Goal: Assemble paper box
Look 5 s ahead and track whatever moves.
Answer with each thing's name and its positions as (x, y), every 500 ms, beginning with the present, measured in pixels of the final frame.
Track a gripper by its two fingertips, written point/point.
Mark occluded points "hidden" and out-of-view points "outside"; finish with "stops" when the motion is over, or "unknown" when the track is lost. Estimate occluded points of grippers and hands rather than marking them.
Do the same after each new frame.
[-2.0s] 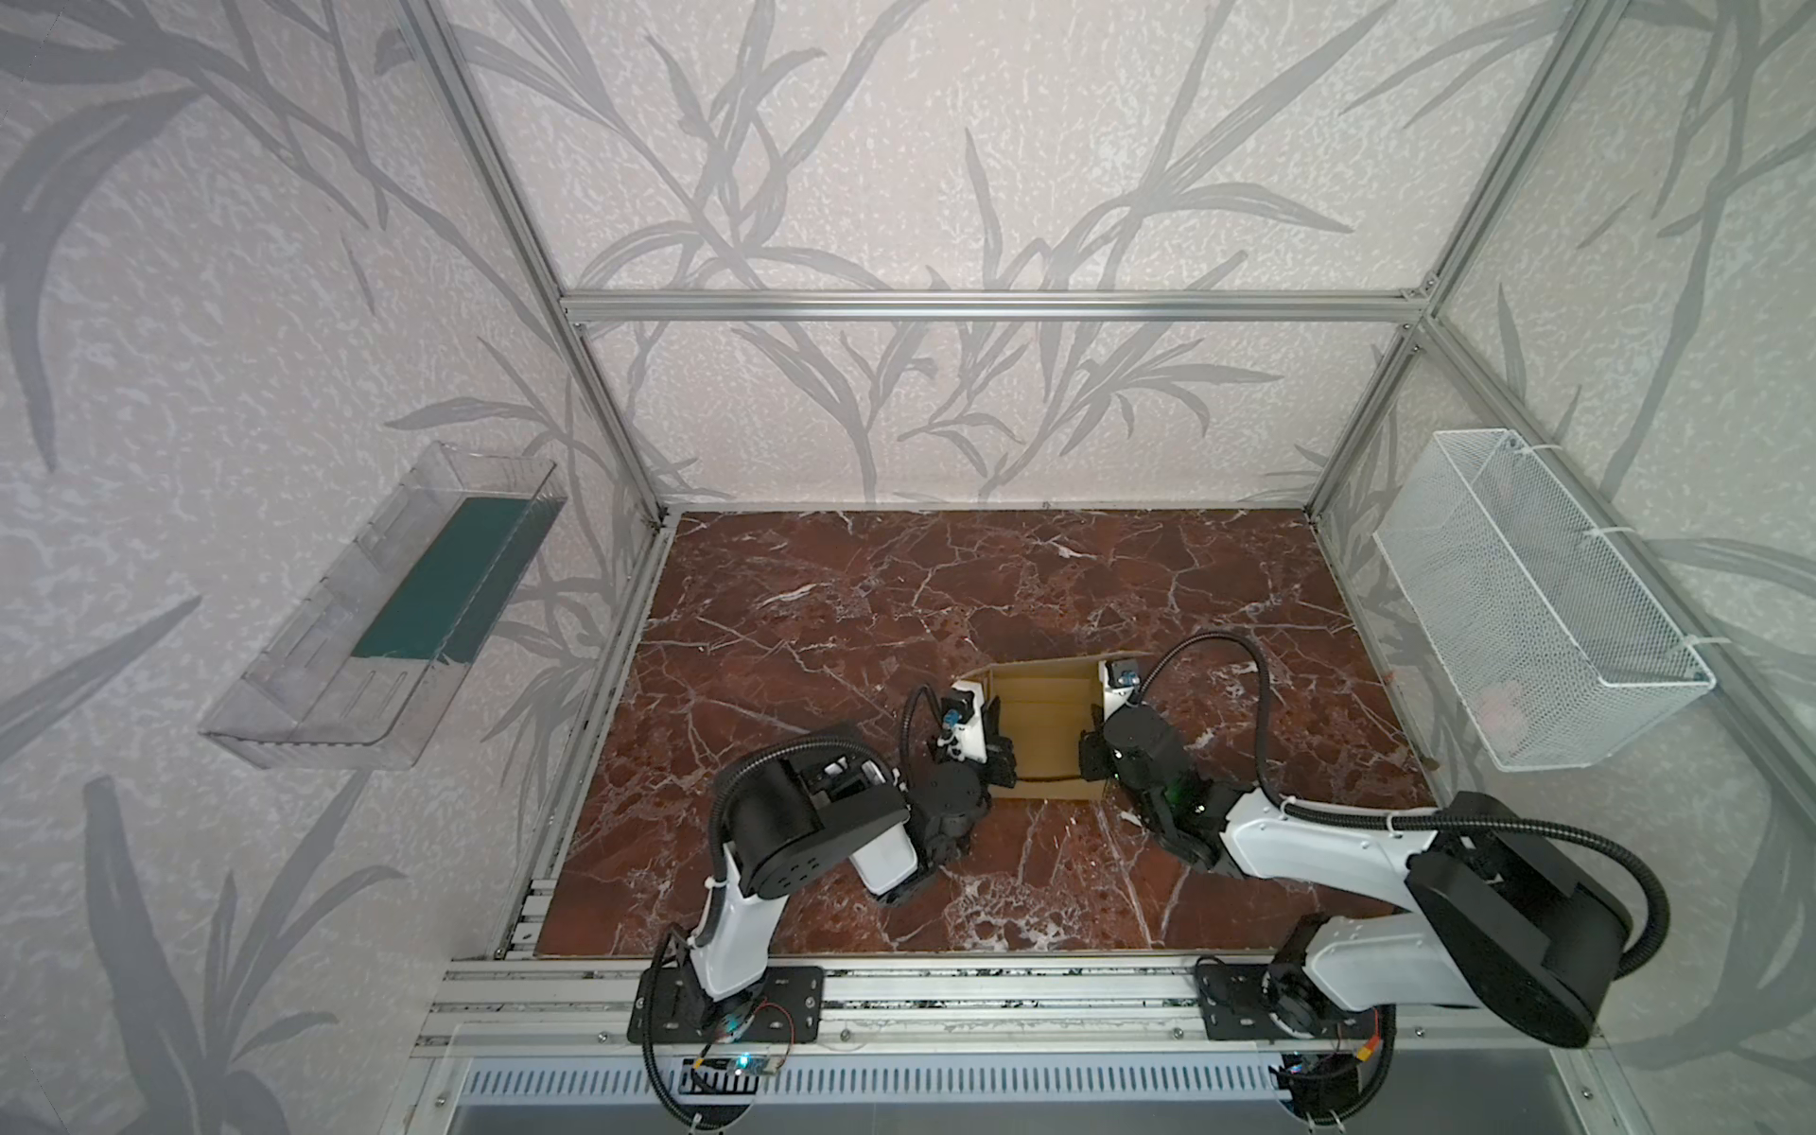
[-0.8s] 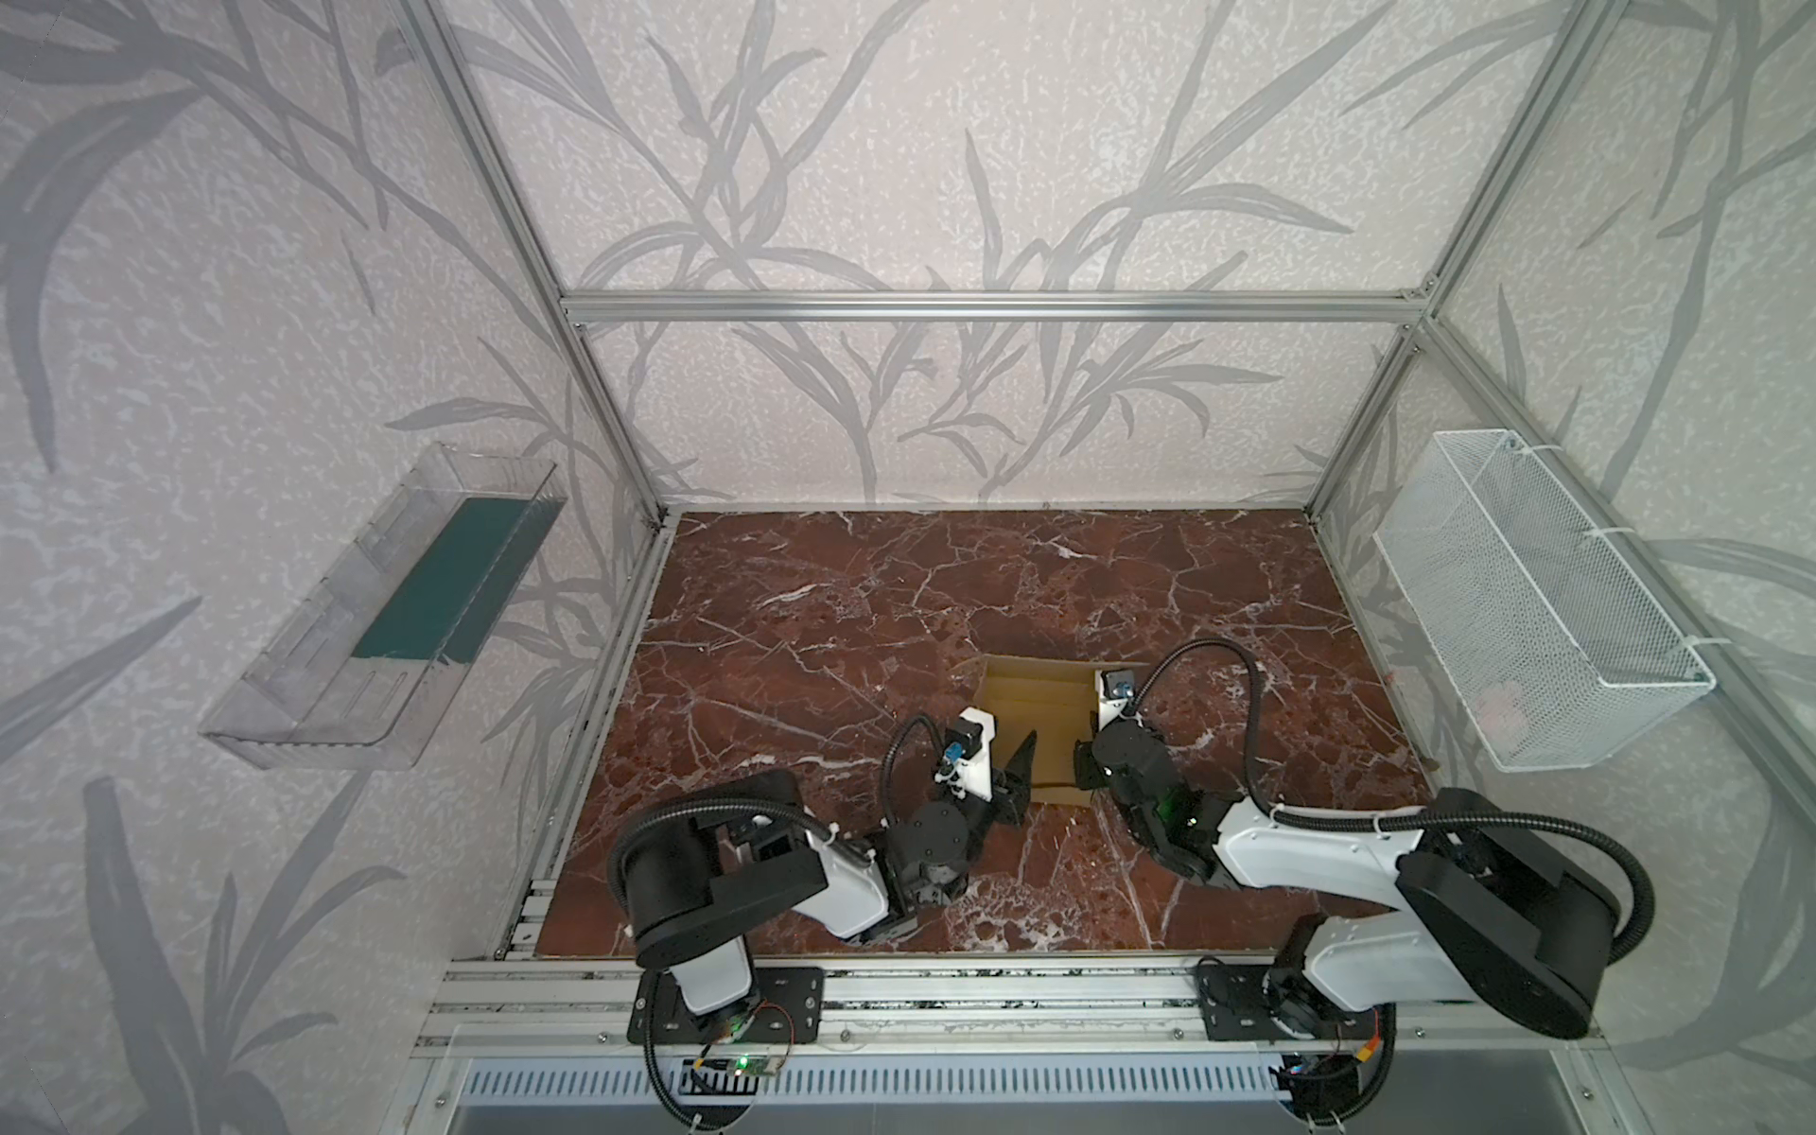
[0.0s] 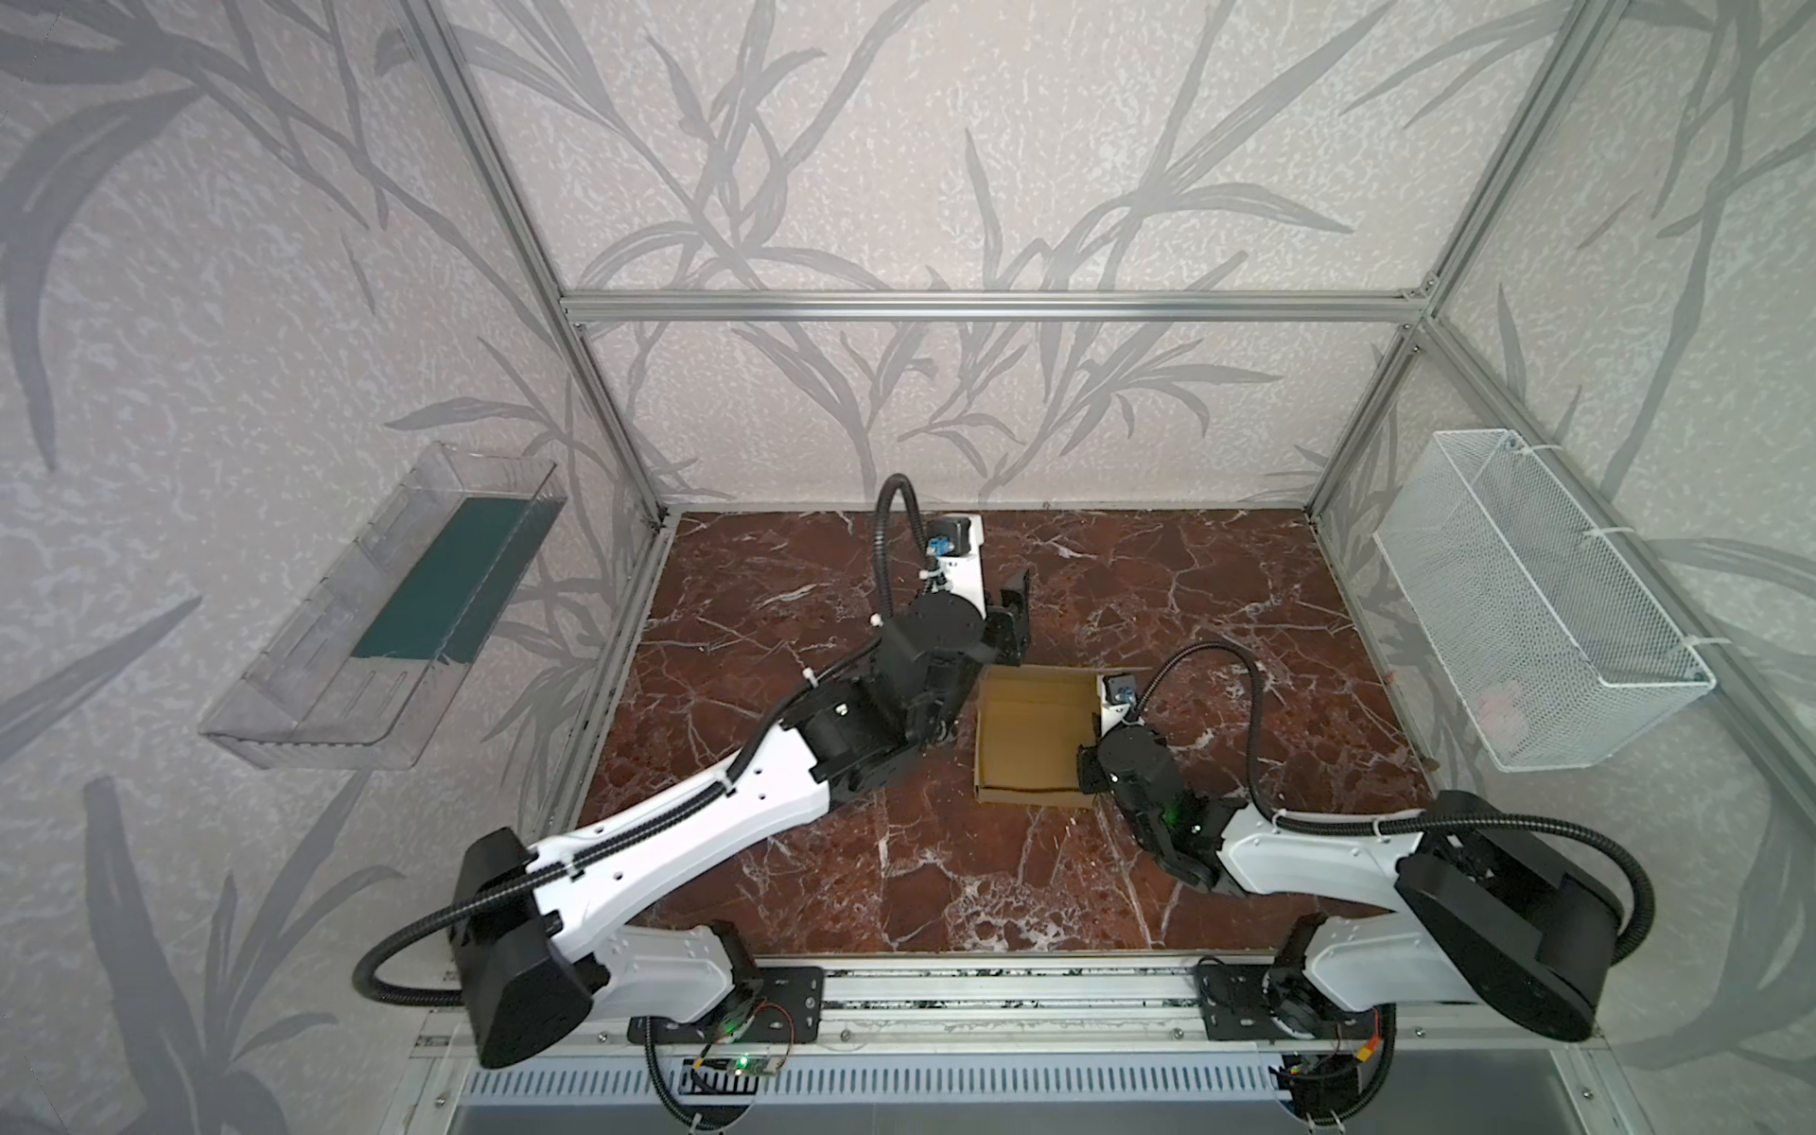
robot's left gripper: (981, 569)/(1028, 574) (1002, 637)/(1038, 644) (993, 652)/(1029, 659) (995, 662)/(1029, 670) (996, 694)/(1028, 702) (985, 724)/(1017, 732) (937, 705)/(974, 709) (934, 759)/(969, 760) (932, 772)/(965, 770) (937, 791)/(968, 785) (939, 798)/(971, 791)
robot's right gripper: (1093, 717)/(1093, 717) (1091, 719)/(1091, 719) (1086, 732)/(1105, 728) (1113, 722)/(1146, 717) (1128, 721)/(1161, 717) (1078, 737)/(1107, 733) (1049, 774)/(1076, 771) (1045, 780)/(1074, 777) (1065, 739)/(1098, 732) (1080, 747)/(1100, 741) (1083, 732)/(1098, 728)

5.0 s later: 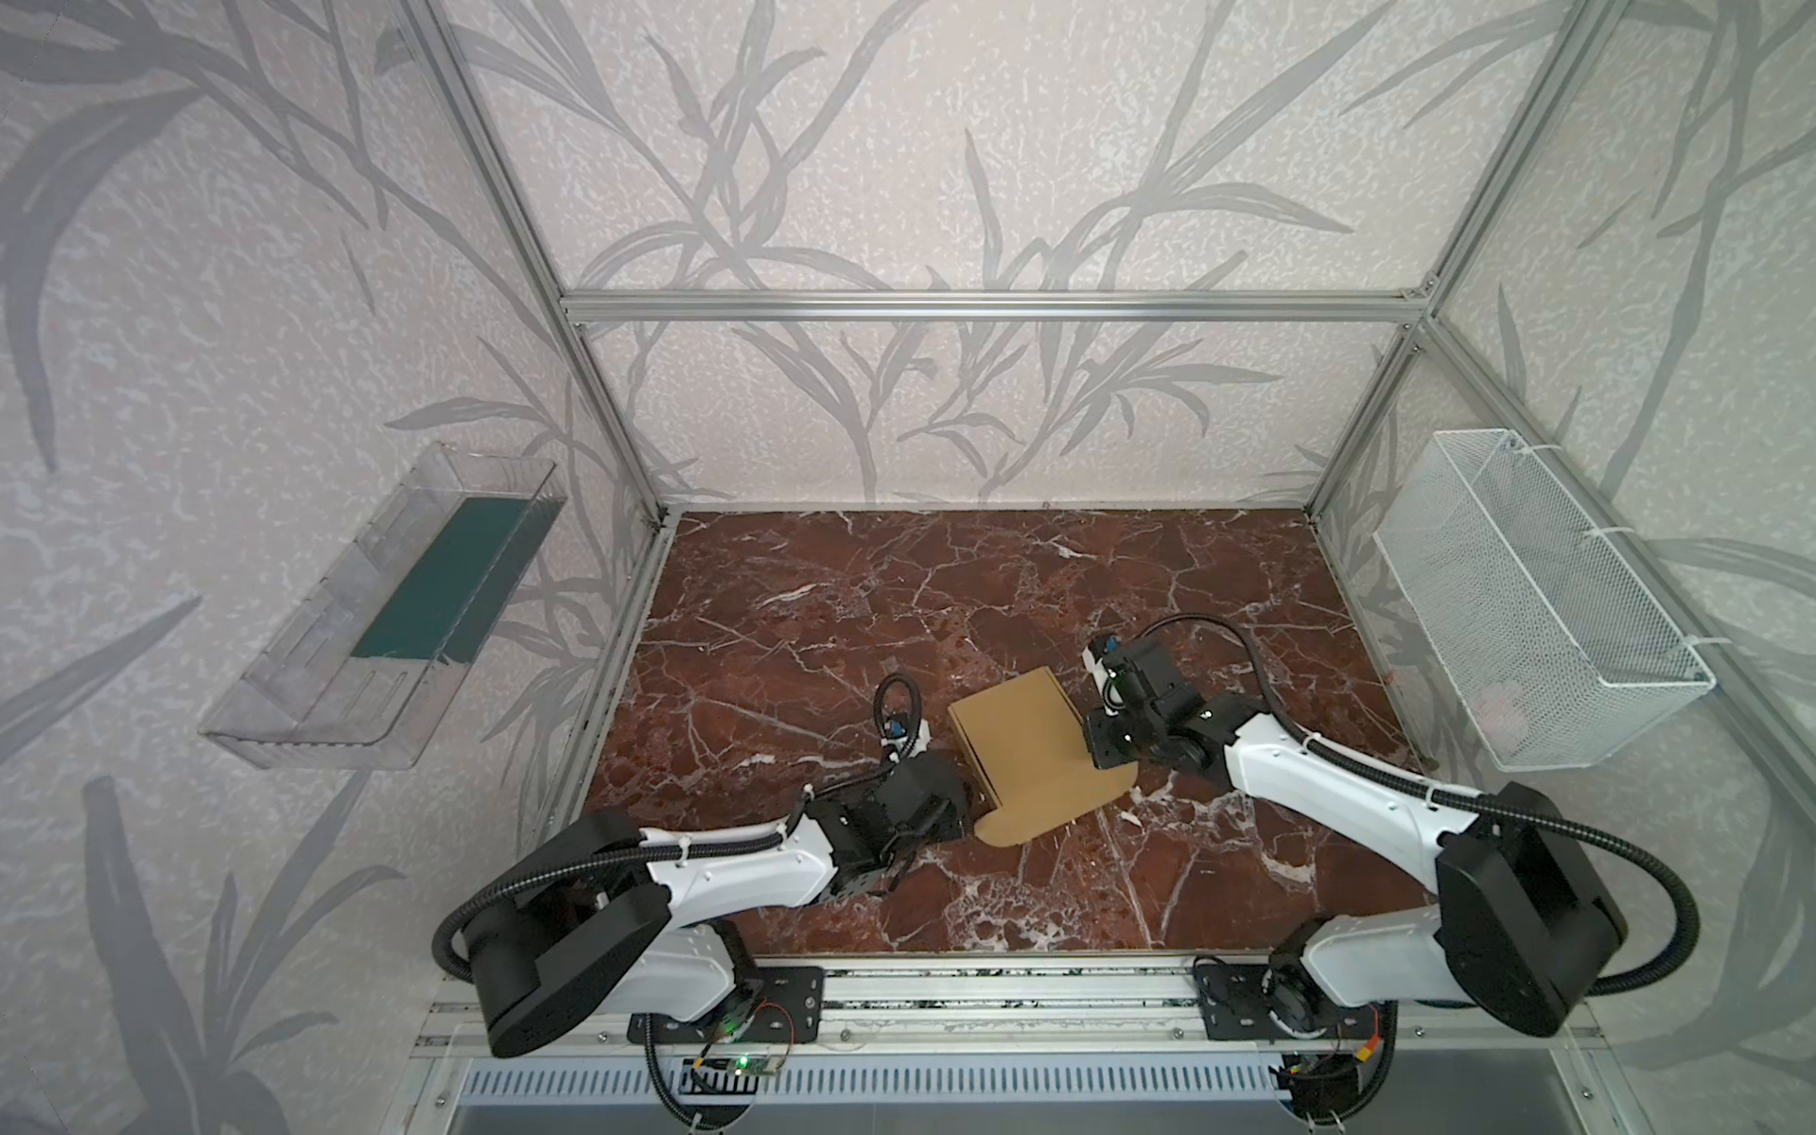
robot's right gripper: (1083, 732)/(1098, 728) (1085, 733)/(1096, 731) (1087, 733)/(1091, 732) (1088, 733)/(1094, 732) (1088, 739)/(1091, 738) (1090, 753)/(1091, 753) (1081, 759)/(1081, 759) stops

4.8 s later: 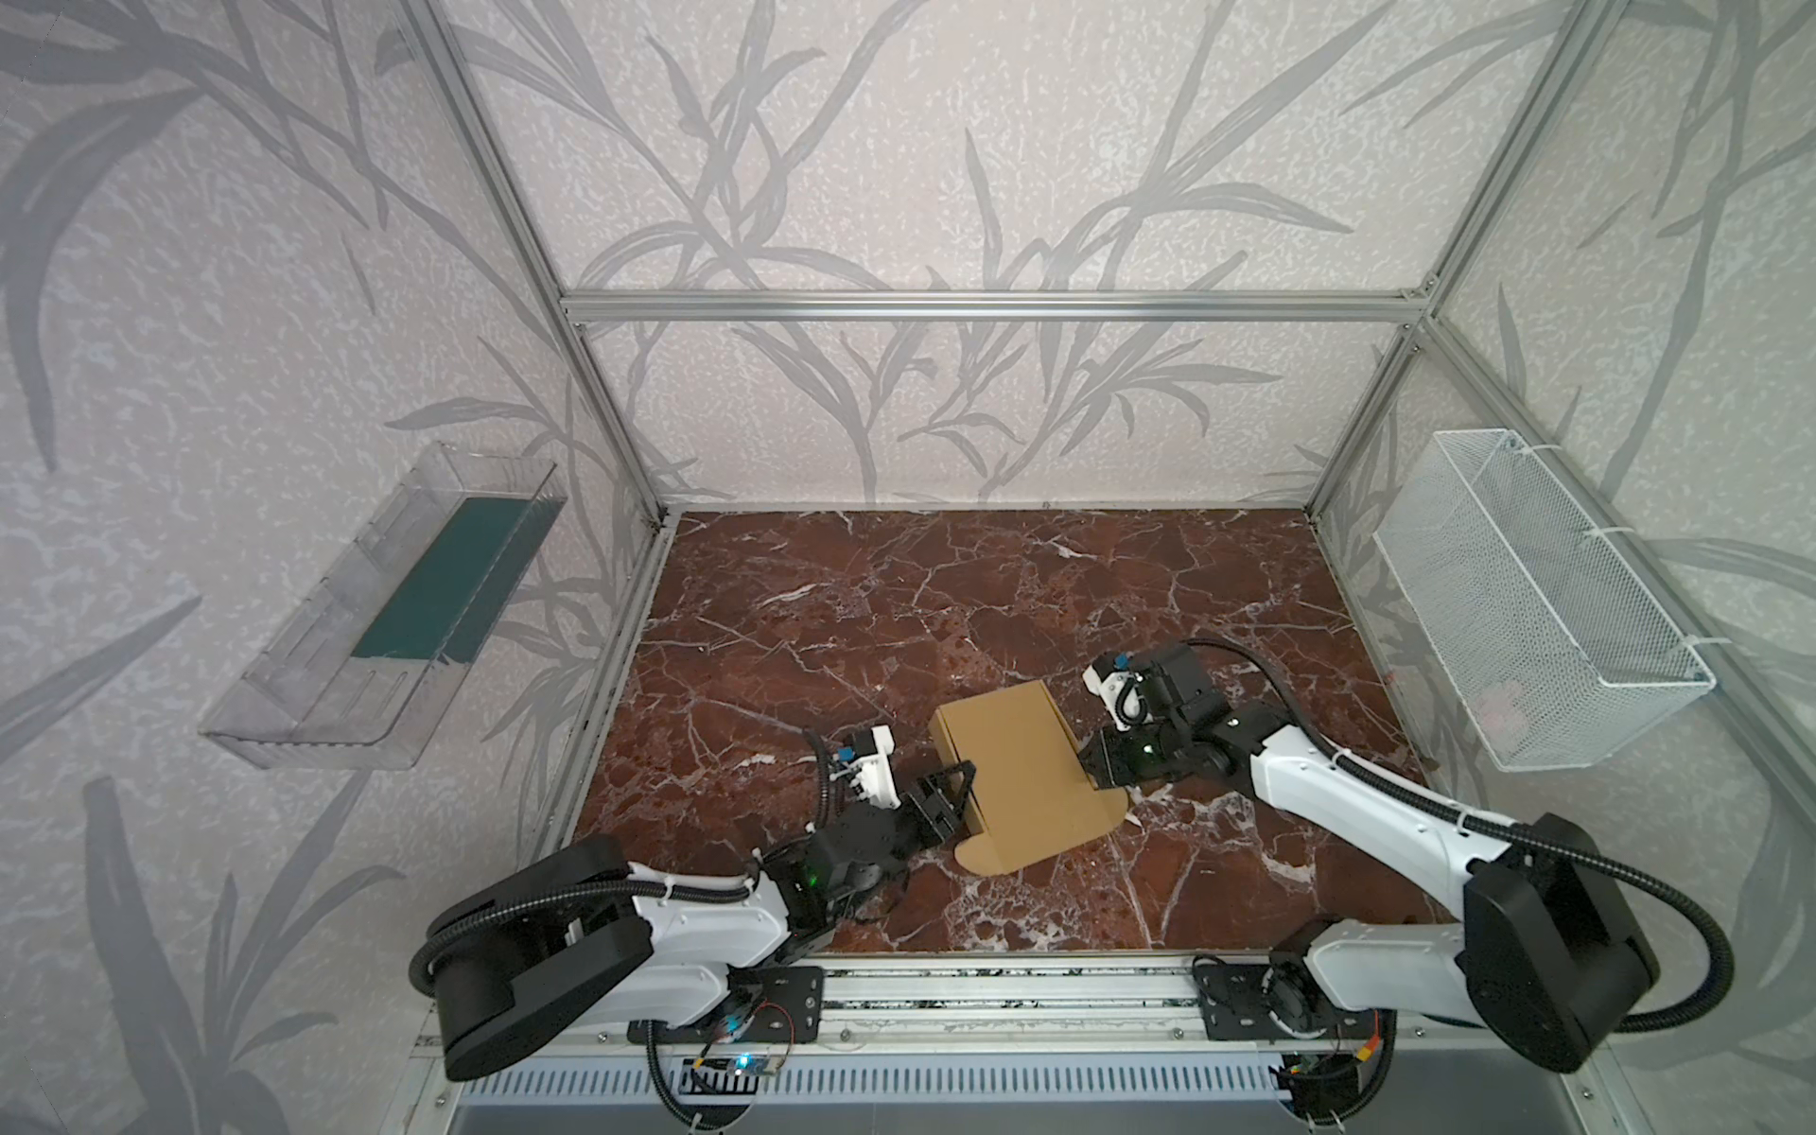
brown cardboard box: (1021, 775) (1019, 775) (1036, 809) stops
robot's left gripper: (954, 778)/(973, 769) (949, 778)/(967, 770) (930, 777)/(948, 767) (929, 801)/(953, 791) (954, 816)/(981, 807) (968, 769)/(994, 761) (937, 759)/(969, 750) (944, 827)/(977, 820) (962, 842)/(995, 836) (970, 847)/(1003, 841) (979, 846)/(1010, 839)
robot's right gripper: (1076, 763)/(1076, 762) (1071, 766)/(1087, 763) (1080, 746)/(1116, 738) (1083, 798)/(1113, 788) (1070, 824)/(1100, 814) (1070, 820)/(1102, 810) (1083, 814)/(1120, 805) (1091, 849)/(1125, 842) (1092, 849)/(1123, 843) stops

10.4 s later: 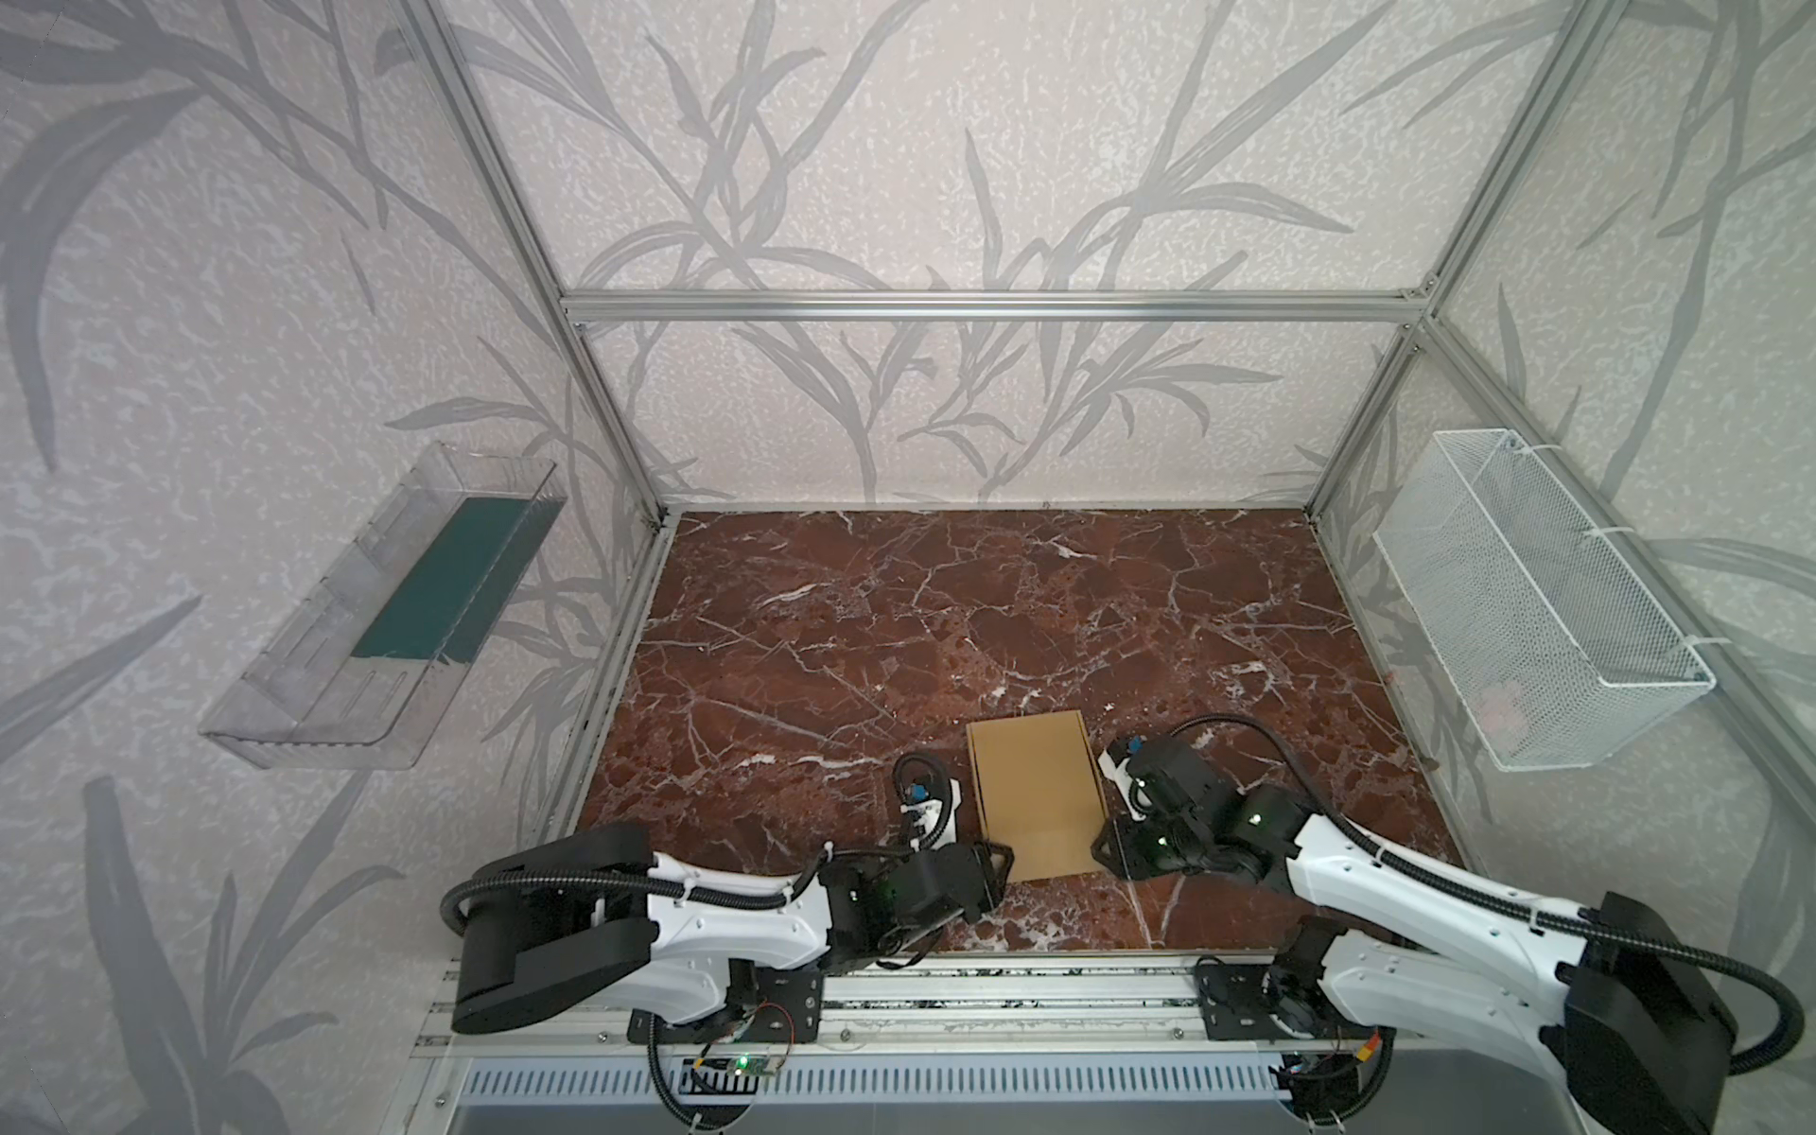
robot's left gripper: (990, 860)/(1012, 855) (987, 861)/(1007, 857) (990, 857)/(1007, 854) (991, 856)/(1007, 853) (984, 856)/(1004, 853) (977, 856)/(997, 853) (944, 822)/(973, 819) (930, 744)/(964, 740) (950, 706)/(984, 705) stops

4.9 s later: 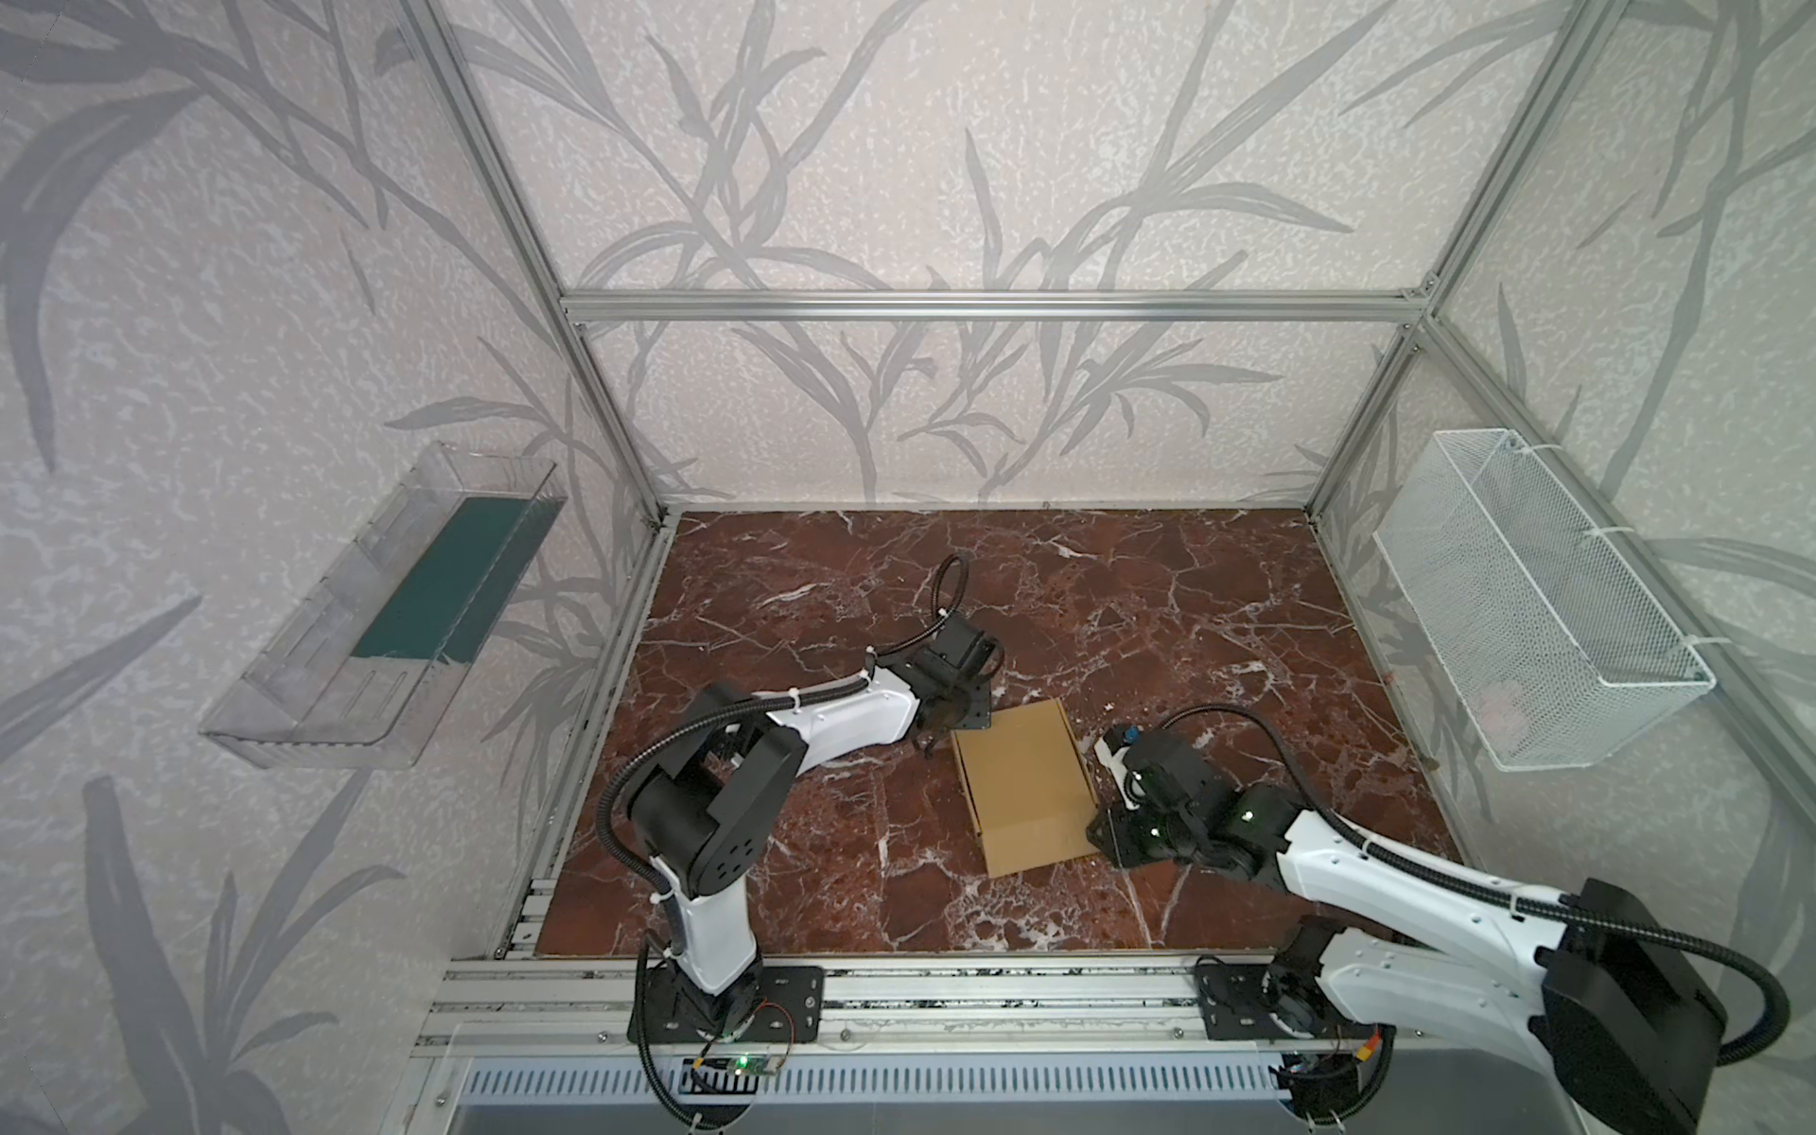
robot's right gripper: (1088, 833)/(1100, 830) (1087, 831)/(1100, 829) (1086, 826)/(1099, 823) (1088, 821)/(1101, 818) (1094, 825)/(1135, 819) (1083, 832)/(1128, 826) (1095, 831)/(1135, 845) (1090, 815)/(1122, 837) (1094, 810)/(1116, 826) (1105, 822)/(1122, 834) (1107, 829)/(1127, 842)

